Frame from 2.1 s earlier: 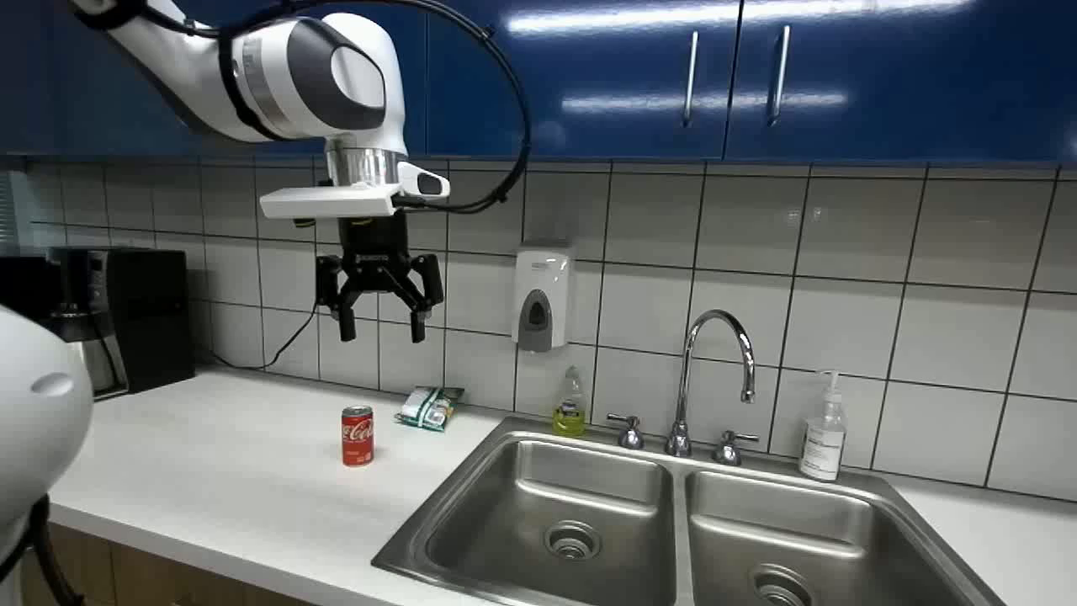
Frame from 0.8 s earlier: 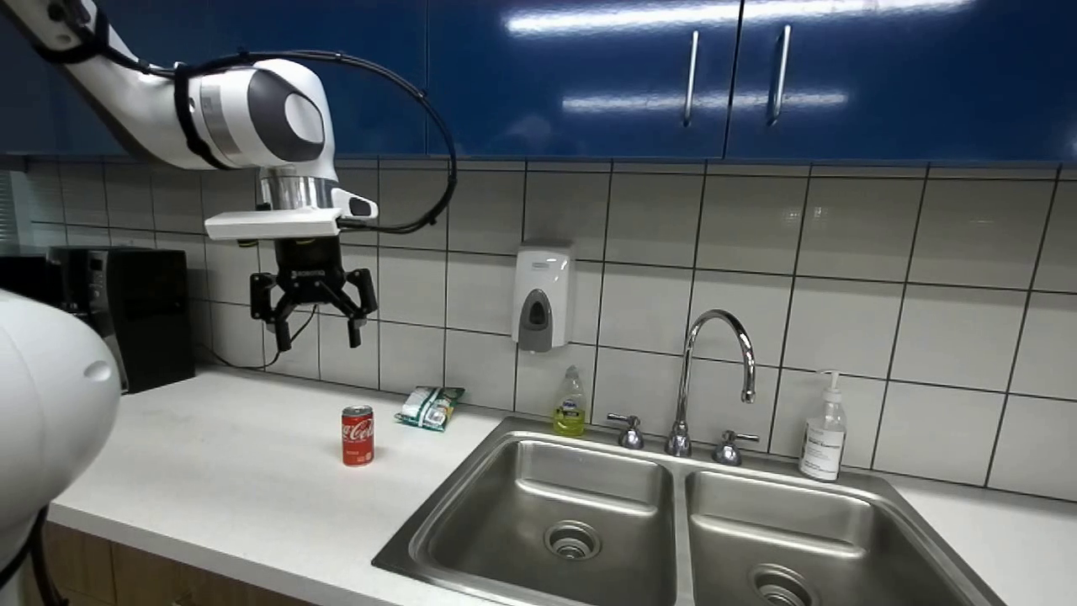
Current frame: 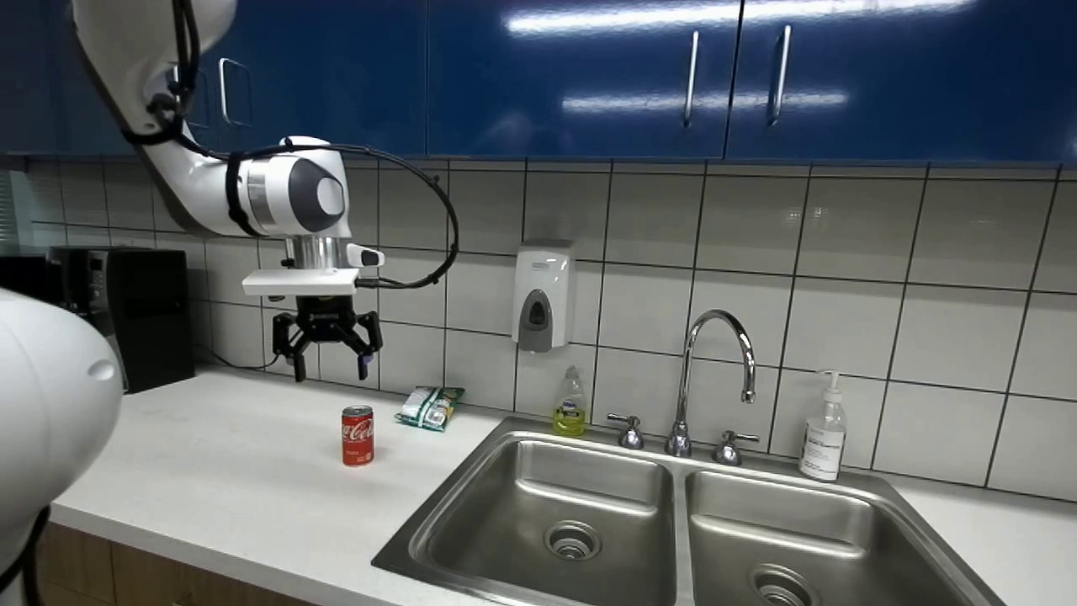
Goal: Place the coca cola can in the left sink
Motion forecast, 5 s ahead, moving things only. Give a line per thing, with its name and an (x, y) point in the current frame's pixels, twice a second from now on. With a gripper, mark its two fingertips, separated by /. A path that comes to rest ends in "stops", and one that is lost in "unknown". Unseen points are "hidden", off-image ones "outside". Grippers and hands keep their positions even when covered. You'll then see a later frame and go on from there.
red Coca-Cola can: (357, 436) (357, 436) (357, 436) (357, 436) (357, 436) (357, 436) (357, 436) (360, 436) (366, 438) (371, 428) (376, 412)
gripper: (362, 377)/(304, 381) (370, 406)/(314, 409) (381, 414)/(328, 418) (377, 421)/(326, 425) (375, 420)/(326, 424) (380, 420)/(332, 424) (386, 420)/(339, 424) (386, 425)/(344, 428) (382, 431)/(351, 435) (385, 427)/(354, 430) (391, 404)/(361, 408)

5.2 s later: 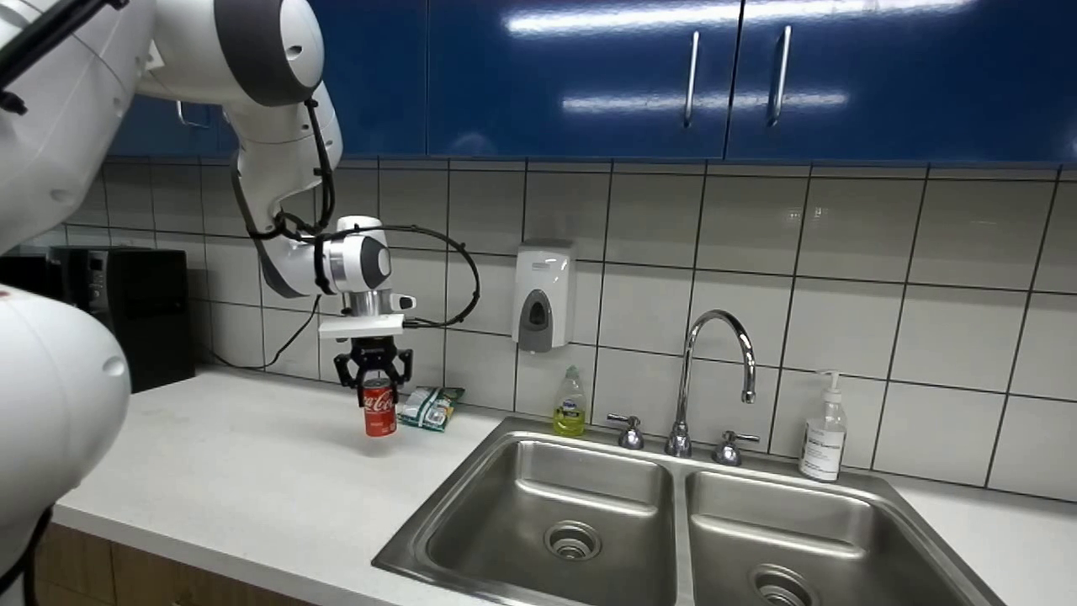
red Coca-Cola can: (379, 406) (414, 411) (449, 417) (481, 427) (504, 445) (523, 481) (525, 523) (517, 546) (516, 558) stops
gripper: (395, 402)/(365, 405) (426, 405)/(396, 407) (465, 412)/(435, 412) (500, 423)/(468, 421) (520, 438)/(489, 435) (540, 479)/(509, 474) (542, 523)/(511, 516) (532, 550)/(502, 539) (532, 567)/(502, 555) (536, 565)/(501, 552) (547, 543)/(503, 528)

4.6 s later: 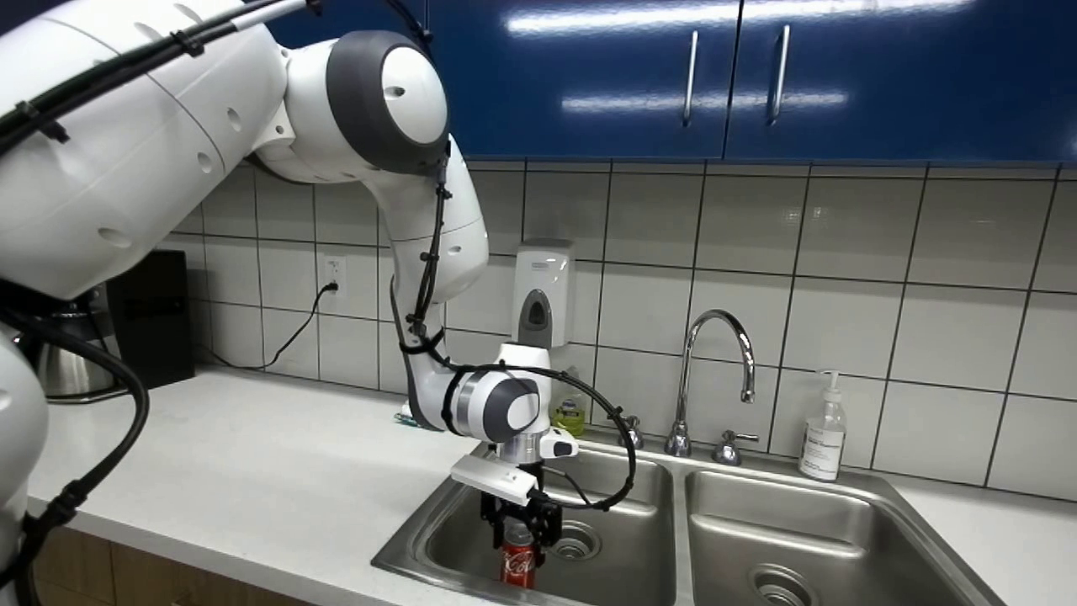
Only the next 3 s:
gripper: (538, 564)/(500, 549) (549, 533)/(505, 519) (551, 491)/(507, 480) (528, 473)/(482, 465) (496, 471)/(446, 464) (458, 472)/(404, 464) (445, 469)/(389, 461)

